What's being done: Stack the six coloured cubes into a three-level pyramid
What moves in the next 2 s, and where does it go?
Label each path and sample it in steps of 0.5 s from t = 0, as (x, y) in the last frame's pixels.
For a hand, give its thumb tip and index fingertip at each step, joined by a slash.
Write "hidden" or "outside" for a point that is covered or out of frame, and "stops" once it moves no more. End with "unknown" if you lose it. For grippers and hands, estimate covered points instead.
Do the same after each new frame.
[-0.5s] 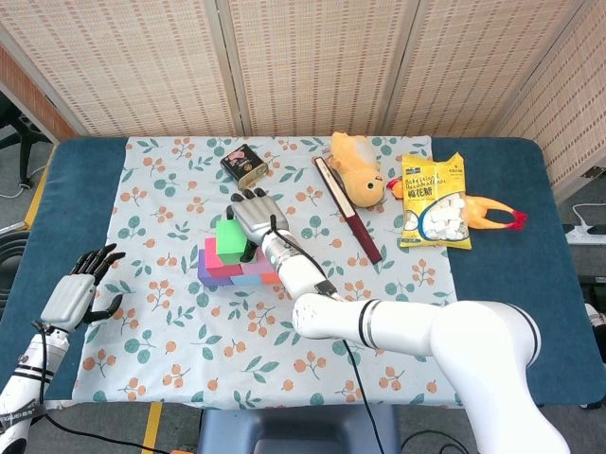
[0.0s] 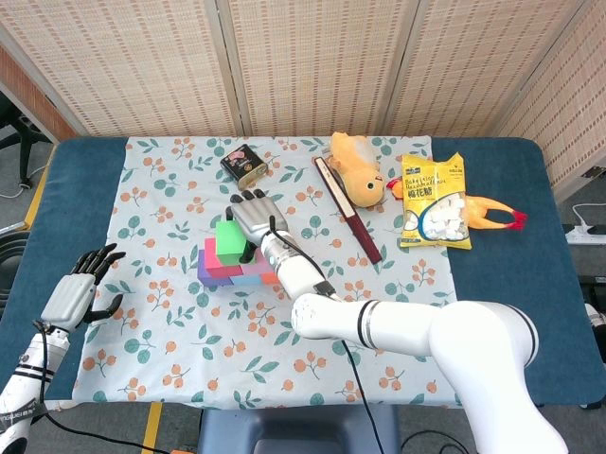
left robot hand: (121, 295)/(125, 253) (121, 295)/(125, 253) (114, 292)/(117, 250) (84, 287)/(81, 244) (57, 286)/(48, 243)
right robot hand: (241, 261)/(229, 219) (243, 262)/(223, 200) (264, 254)/(248, 189) (342, 244)/(335, 177) (413, 243)/(414, 181)

